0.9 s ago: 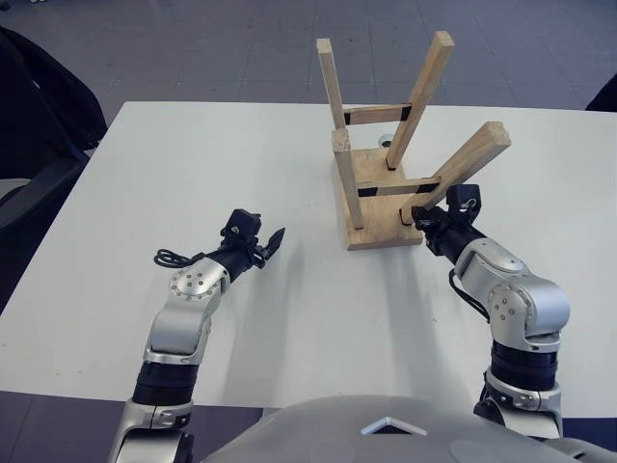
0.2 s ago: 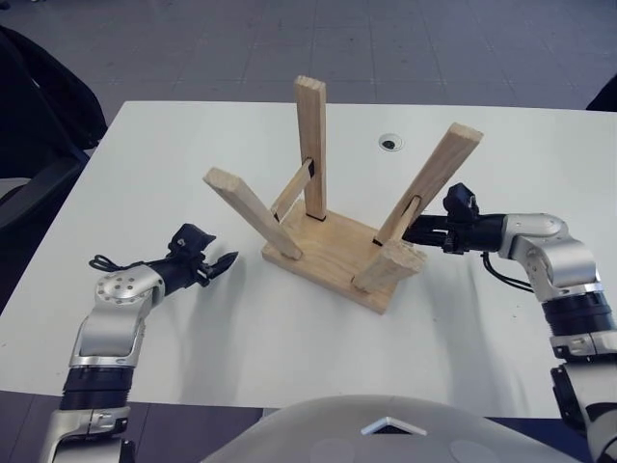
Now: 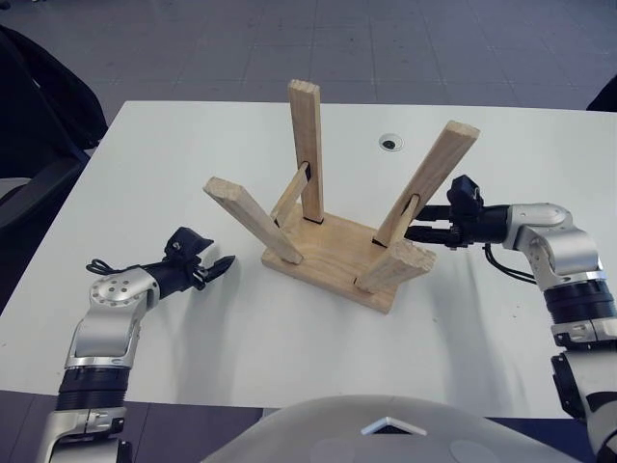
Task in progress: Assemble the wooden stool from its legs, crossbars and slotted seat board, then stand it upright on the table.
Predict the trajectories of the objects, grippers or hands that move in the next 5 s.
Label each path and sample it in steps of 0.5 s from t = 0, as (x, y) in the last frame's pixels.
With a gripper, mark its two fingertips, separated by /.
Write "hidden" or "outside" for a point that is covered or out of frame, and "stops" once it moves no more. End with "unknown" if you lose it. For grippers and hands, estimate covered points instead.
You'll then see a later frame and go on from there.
wooden stool: (340, 219) (340, 219) (357, 172) (371, 157) (370, 158) (369, 163) (368, 167) (368, 267) (349, 237) (344, 224) (347, 225)
left gripper: (235, 257)/(213, 241) (261, 240)/(240, 226) (288, 212)/(269, 199) (252, 199)/(227, 183) (297, 182)/(281, 152) (305, 180)/(294, 154) (313, 178)/(306, 156) (270, 226)/(261, 206) (268, 169)/(266, 176) (219, 157)/(216, 167) (237, 252)/(232, 236)
right gripper: (402, 232)/(409, 213) (419, 260)/(422, 238) (412, 202)/(421, 184) (436, 170)/(455, 152) (449, 186)/(459, 162) (447, 180)/(456, 159) (444, 175)/(454, 155) (477, 236)/(486, 216) (421, 167)/(423, 172) (441, 151)/(440, 160) (459, 227)/(457, 218)

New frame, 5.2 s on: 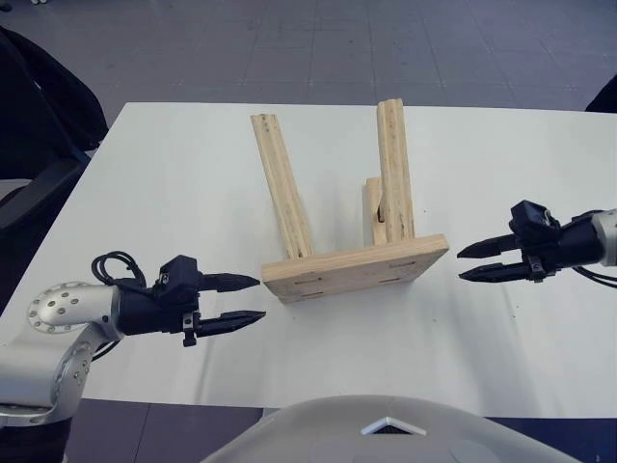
wooden stool: (349, 226) (349, 226) (349, 224) (342, 198) (322, 157) (317, 129) (315, 122) (319, 120) (323, 118) stops
left gripper: (266, 313)/(260, 282) (278, 299)/(269, 269) (282, 282)/(275, 259) (256, 208)/(252, 203) (219, 87)/(217, 117) (232, 60)/(232, 81) (234, 47)/(232, 75) (228, 43)/(229, 84) (221, 41)/(227, 96) (110, 3)/(121, 57) outside
right gripper: (459, 276)/(457, 255) (435, 265)/(435, 241) (428, 266)/(428, 244) (435, 206)/(436, 199) (426, 101)/(426, 125) (393, 59)/(395, 80) (382, 46)/(385, 73) (391, 31)/(393, 71) (403, 14)/(403, 68) (474, 1)/(470, 43) (385, 3)/(416, 2)

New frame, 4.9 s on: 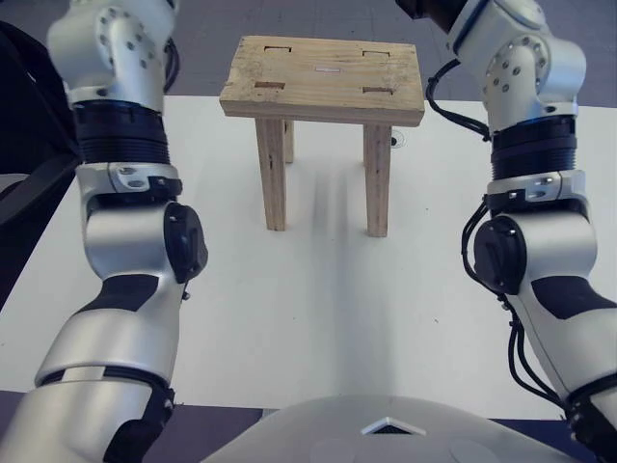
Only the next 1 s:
left gripper: outside (267, 0)/(207, 0) (218, 0)/(121, 0)
right gripper: (393, 0)/(424, 0) (350, 13)/(385, 10) (375, 0)/(410, 0)

